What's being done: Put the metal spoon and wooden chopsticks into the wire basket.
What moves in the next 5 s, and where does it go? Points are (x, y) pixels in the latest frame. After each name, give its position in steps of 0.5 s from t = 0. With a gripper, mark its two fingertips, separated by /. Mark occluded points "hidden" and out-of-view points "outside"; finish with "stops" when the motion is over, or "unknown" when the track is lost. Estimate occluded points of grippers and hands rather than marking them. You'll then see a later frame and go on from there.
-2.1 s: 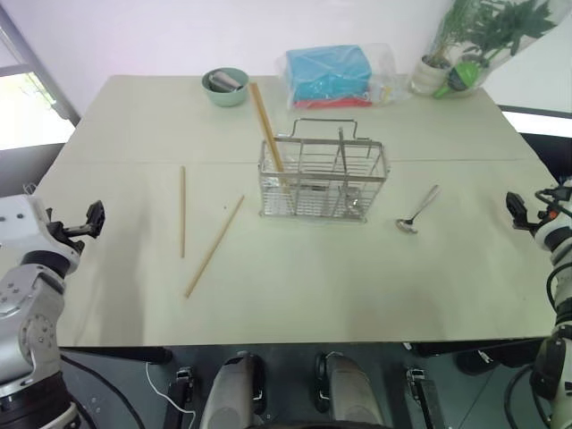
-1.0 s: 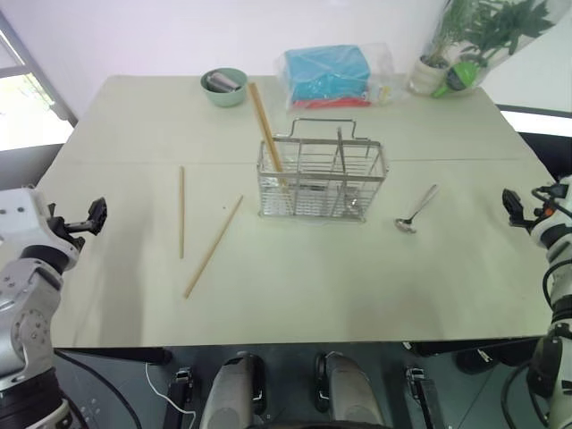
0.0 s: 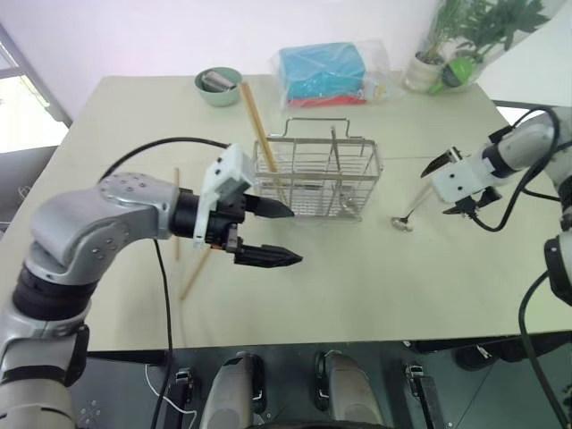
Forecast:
metal spoon: (416, 210) (416, 210) (416, 210) hidden (401, 166) (377, 81) (357, 133) (360, 157) (364, 167) stops
wooden chopstick: (182, 212) (182, 212) (182, 212) (182, 212) (182, 212) (182, 212) (182, 212) (182, 212) (184, 211) (187, 210) (177, 193)
left gripper: (303, 259)/(295, 214) (321, 250)/(312, 206) (324, 249)/(315, 205) (319, 236)/(308, 193) (299, 196)/(282, 154) (303, 178)/(285, 137) (286, 163)/(268, 128) (211, 112)/(198, 103) (183, 140)/(164, 140) (194, 177)/(168, 175) (180, 165)/(168, 164)
right gripper: (442, 213)/(421, 176) (428, 221)/(400, 198) (416, 229)/(399, 215) (400, 227)/(395, 218) (401, 169)/(402, 162) (371, 80)/(374, 74) (360, 122)/(365, 113) (402, 78)/(414, 59) (404, 134)/(406, 96) (381, 216)/(374, 168) (381, 214)/(377, 167)

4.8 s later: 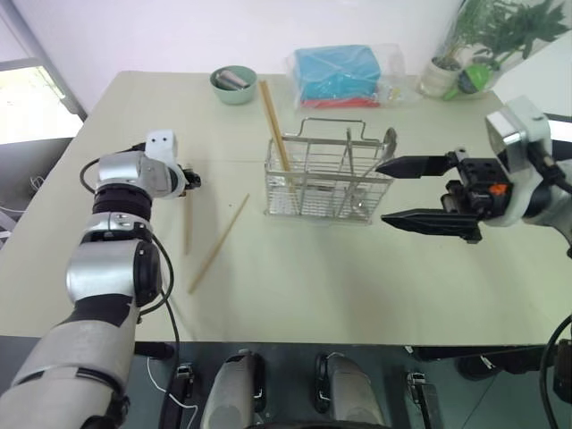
wooden chopstick: (187, 210) (162, 168) (192, 58) (267, 80) (293, 82) (299, 127) (294, 125) (299, 125) stops
wooden chopstick: (219, 244) (219, 244) (219, 244) (219, 244) (219, 244) (219, 244) (219, 244) (219, 244) (219, 244) (218, 242) (202, 174)
left gripper: (192, 181)/(179, 181) (161, 140)/(153, 139) (180, 3)/(173, 3) (276, 21)/(271, 18) (307, 15)/(301, 13) (332, 50)/(301, 48) (261, 46)/(217, 41) (238, 167)/(211, 162) (247, 200)/(221, 190) (246, 208)/(235, 203) (208, 128)/(202, 126)
right gripper: (381, 218)/(374, 169) (381, 207)/(381, 163) (384, 200)/(388, 161) (391, 189)/(400, 153) (395, 189)/(407, 155) (402, 181)/(415, 147) (396, 188)/(405, 152) (388, 189)/(395, 155) (390, 193)/(399, 157) (391, 200)/(400, 164) (391, 199)/(399, 162)

